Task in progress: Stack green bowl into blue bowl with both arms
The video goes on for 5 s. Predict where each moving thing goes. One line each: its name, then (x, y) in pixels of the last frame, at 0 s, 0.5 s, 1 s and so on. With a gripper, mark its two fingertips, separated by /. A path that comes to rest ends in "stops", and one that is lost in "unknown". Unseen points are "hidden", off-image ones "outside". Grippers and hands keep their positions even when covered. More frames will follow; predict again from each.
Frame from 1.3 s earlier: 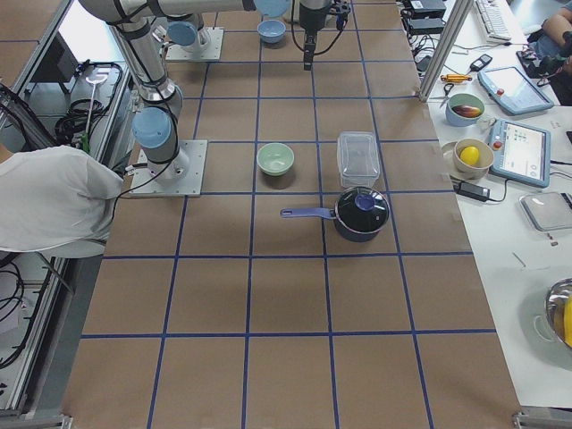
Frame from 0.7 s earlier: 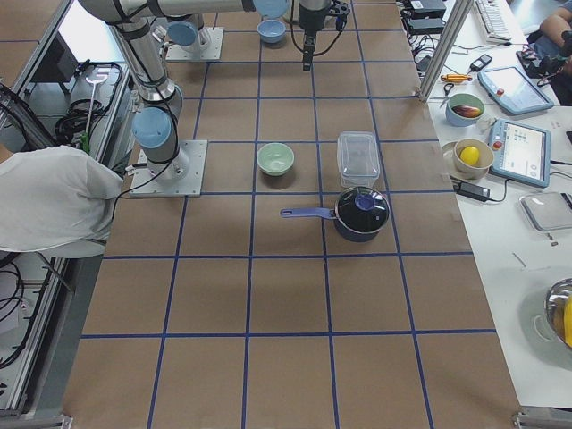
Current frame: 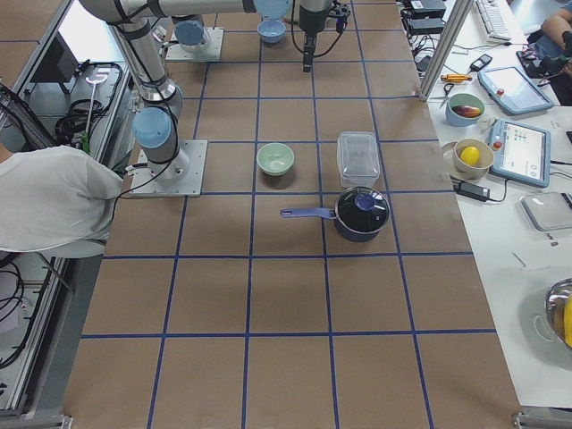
blue bowl: (272, 31) (272, 31) (275, 35) (286, 46) (297, 58) (305, 68) (308, 76) (312, 85) stops
left gripper: outside outside (277, 44)/(277, 39) (287, 51)/(287, 46) (298, 58)/(298, 54) (305, 62)/(305, 58) (309, 62)/(309, 57) (312, 61)/(312, 56) outside outside outside
right gripper: (307, 72)/(307, 66) (306, 72)/(307, 66) (306, 72)/(307, 65) (306, 72)/(307, 66) (306, 72)/(307, 66) (306, 79)/(306, 73) (304, 95)/(305, 88) (303, 111)/(304, 104) (297, 130)/(298, 123) (288, 151)/(289, 143) (280, 172)/(280, 164)

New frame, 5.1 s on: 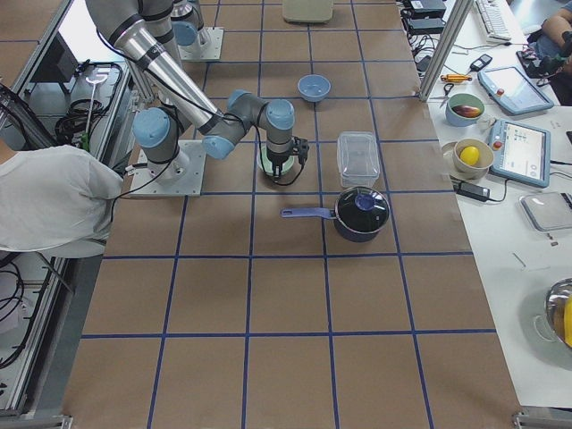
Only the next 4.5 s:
green bowl: (275, 159) (291, 142) (309, 118) (326, 82) (321, 83) (317, 85) stops
right gripper: (277, 178)/(277, 170) (294, 161)/(294, 155) (310, 136)/(311, 131) (324, 96)/(325, 91) (321, 95)/(322, 90) (318, 95)/(319, 90) (316, 89)/(317, 85) (318, 73)/(318, 68) (320, 57)/(320, 51) (311, 71)/(311, 65)

